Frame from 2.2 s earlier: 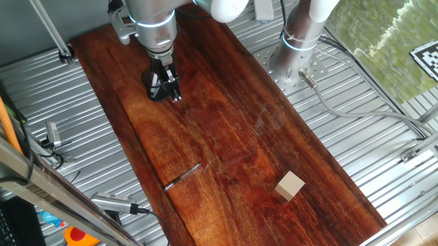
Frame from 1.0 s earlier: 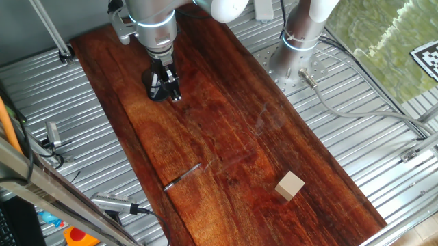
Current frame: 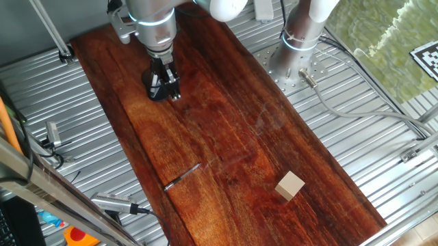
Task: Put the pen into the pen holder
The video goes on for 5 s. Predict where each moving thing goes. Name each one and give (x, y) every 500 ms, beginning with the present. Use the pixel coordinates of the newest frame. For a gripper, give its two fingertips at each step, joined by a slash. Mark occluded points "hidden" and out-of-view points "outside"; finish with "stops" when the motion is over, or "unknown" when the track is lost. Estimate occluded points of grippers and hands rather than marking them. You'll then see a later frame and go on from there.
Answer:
gripper: (175, 99)/(163, 79) (173, 94)/(166, 87) (170, 92)/(169, 91) (169, 91)/(169, 91) (167, 94)/(167, 94) (161, 106)/(161, 106) (155, 121)/(155, 121) (153, 136)/(153, 136) (154, 145)/(154, 145) (159, 153)/(159, 153) (162, 157)/(162, 157)

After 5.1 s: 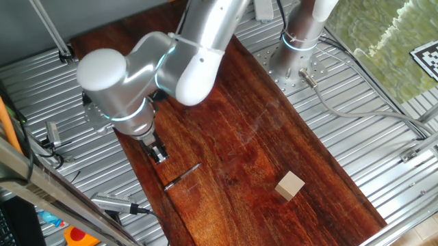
gripper: (163, 158)/(163, 158) (168, 160)/(168, 160) (169, 159)/(169, 159) (169, 159)/(169, 159) (170, 159)/(170, 159) (169, 160)/(169, 160) (169, 160)/(169, 160) (170, 158)/(170, 158) (171, 160)/(171, 160) stops

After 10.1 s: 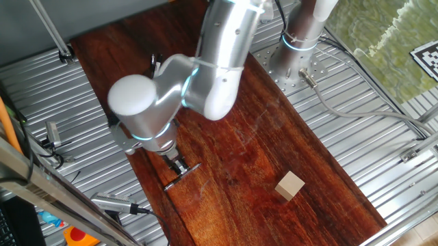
black and silver pen: (182, 177) (182, 177) (182, 177) (182, 177) (182, 177) (182, 177) (182, 177) (180, 176) (178, 174) (170, 163) (167, 150)
gripper: (179, 170)/(179, 170) (183, 172)/(183, 172) (191, 174)/(184, 165) (192, 172)/(187, 165) (192, 171)/(188, 166) (193, 170)/(190, 165) (193, 170)/(190, 166) (192, 169)/(191, 167) (190, 167)/(189, 166) (181, 156)/(180, 155) (176, 141)/(175, 140)

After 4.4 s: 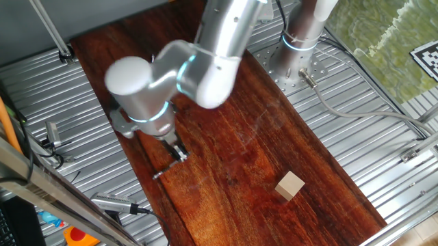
black and silver pen: (171, 166) (168, 153) (163, 139) (161, 128) (161, 124) (160, 121) (160, 119) (159, 118) stops
gripper: (183, 158)/(182, 157) (177, 144)/(176, 143) (172, 129)/(170, 128) (168, 118)/(167, 117) (170, 113)/(168, 113) (171, 107)/(169, 106) stops

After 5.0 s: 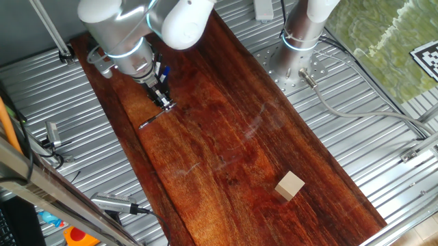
black and silver pen: (157, 116) (159, 115) (160, 102) (161, 88) (162, 77) (162, 73) (160, 72) (158, 71) (158, 72) (156, 74) (155, 77)
gripper: (168, 109)/(167, 108) (169, 108)/(168, 107) (170, 99)/(169, 98) (169, 79)/(168, 78) (170, 69)/(169, 68) (171, 62)/(170, 61) (169, 59)/(169, 58) (165, 63)/(165, 62) stops

